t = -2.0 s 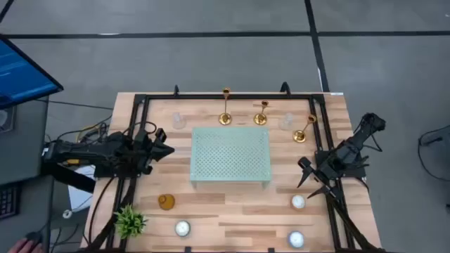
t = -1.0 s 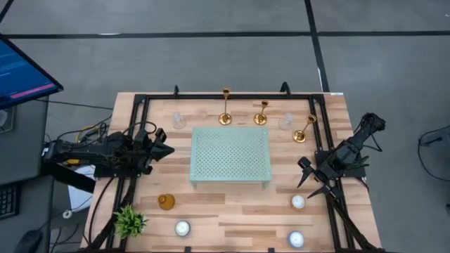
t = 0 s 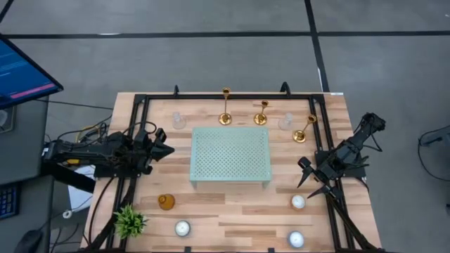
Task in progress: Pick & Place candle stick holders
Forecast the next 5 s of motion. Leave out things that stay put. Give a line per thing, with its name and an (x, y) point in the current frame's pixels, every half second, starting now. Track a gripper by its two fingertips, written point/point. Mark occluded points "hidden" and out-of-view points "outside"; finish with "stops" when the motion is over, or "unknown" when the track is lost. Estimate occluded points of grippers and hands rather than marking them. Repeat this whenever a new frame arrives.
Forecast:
robot's left gripper: (174, 149)/(174, 150) (174, 149)/(174, 150) (174, 149)/(174, 149) (174, 149)/(174, 149) (175, 147)/(175, 147) (172, 128)/(172, 128) (200, 123)/(200, 123) (198, 96)/(198, 96) (176, 90)/(179, 92) (171, 104)/(179, 111) (171, 110)/(180, 116)
robot's right gripper: (307, 198)/(298, 189) (307, 198)/(298, 189) (302, 193)/(294, 183) (301, 190)/(293, 179) (299, 188)/(292, 177) (298, 187)/(291, 176) (297, 186)/(290, 175) (297, 186)/(290, 175) (295, 183)/(289, 172) stops

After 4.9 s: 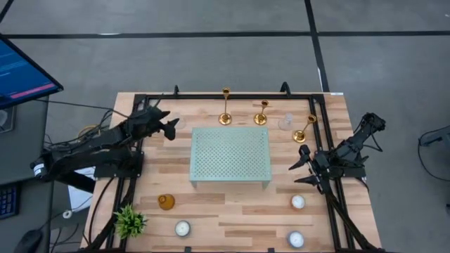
robot's left gripper: (171, 109)/(179, 116) (170, 114)/(179, 119) (169, 115)/(178, 121) (169, 114)/(178, 119) (174, 114)/(182, 120) (172, 111)/(183, 118) (175, 111)/(186, 118) (176, 108)/(187, 115) (179, 109)/(187, 114) (181, 109)/(186, 111) (182, 107)/(186, 110)
robot's right gripper: (294, 181)/(289, 170) (293, 179)/(288, 169) (292, 177)/(288, 166) (292, 177)/(288, 166) (292, 177)/(288, 166) (291, 174)/(287, 164) (290, 171)/(287, 160) stops

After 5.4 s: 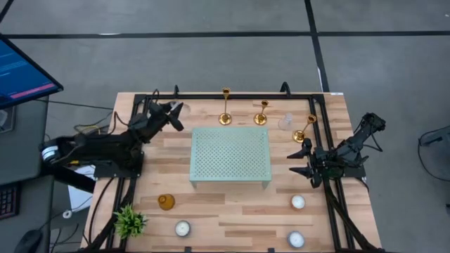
clear glass candlestick holder: (181, 109) (194, 108) (205, 121) (205, 126) (206, 132) stops
robot's left gripper: (178, 97)/(183, 100) (192, 96)/(195, 101) (205, 107)/(208, 113) (206, 118)/(209, 123) (210, 121)/(213, 127) (209, 121)/(212, 127) (209, 121)/(212, 127) (210, 122)/(213, 131) (208, 121)/(212, 131) stops

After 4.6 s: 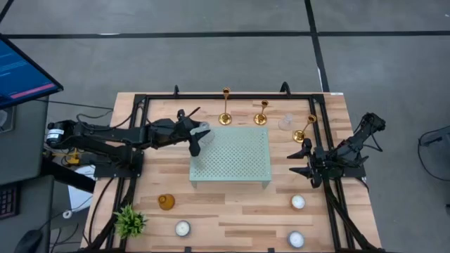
robot's left gripper: (208, 122)/(210, 128) (207, 122)/(210, 129) (202, 119)/(207, 131) (187, 133)/(188, 145) (171, 181)/(167, 186) (157, 207)/(158, 208) (160, 155)/(148, 157) (170, 176)/(165, 186) (163, 184)/(158, 197) (162, 184)/(157, 200) (161, 190)/(154, 205)

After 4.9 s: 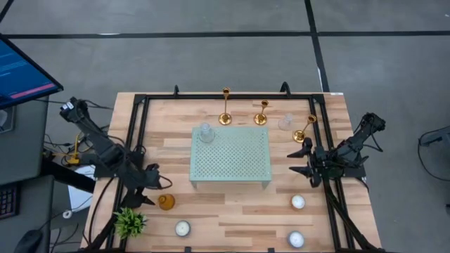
amber glass candlestick holder: (166, 202) (166, 202) (166, 202) (166, 201) (167, 199) (167, 198) (167, 199) (169, 184) (169, 159) (178, 146) (195, 149)
robot's left gripper: (161, 190)/(154, 205) (163, 192)/(157, 207) (165, 193)/(159, 208) (169, 192)/(164, 207) (172, 192)/(167, 205) (173, 195)/(171, 206) (174, 196)/(172, 202) (176, 199)/(174, 206) (168, 150)/(169, 156) (191, 133)/(193, 140) (209, 137)/(210, 145)

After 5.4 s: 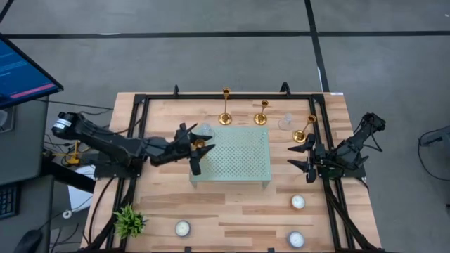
amber glass candlestick holder: (200, 149) (202, 150) (205, 152) (207, 153) (209, 155) (210, 156) (209, 155) (208, 154) stops
robot's left gripper: (212, 137)/(215, 143) (215, 139)/(218, 146) (216, 139)/(219, 146) (220, 141)/(223, 147) (219, 142)/(222, 148) (219, 141)/(224, 151) (212, 138)/(217, 150) (212, 139)/(216, 150) (209, 138)/(212, 147) (206, 140)/(210, 151) (179, 115)/(184, 126)
robot's right gripper: (288, 160)/(288, 149) (288, 160)/(288, 149) (288, 160)/(288, 149) (288, 160)/(288, 149) (287, 160)/(288, 149) (288, 160)/(288, 149) (287, 160)/(288, 149) (287, 160)/(288, 149) (287, 160)/(288, 149) (287, 160)/(288, 149) (297, 139)/(298, 131)

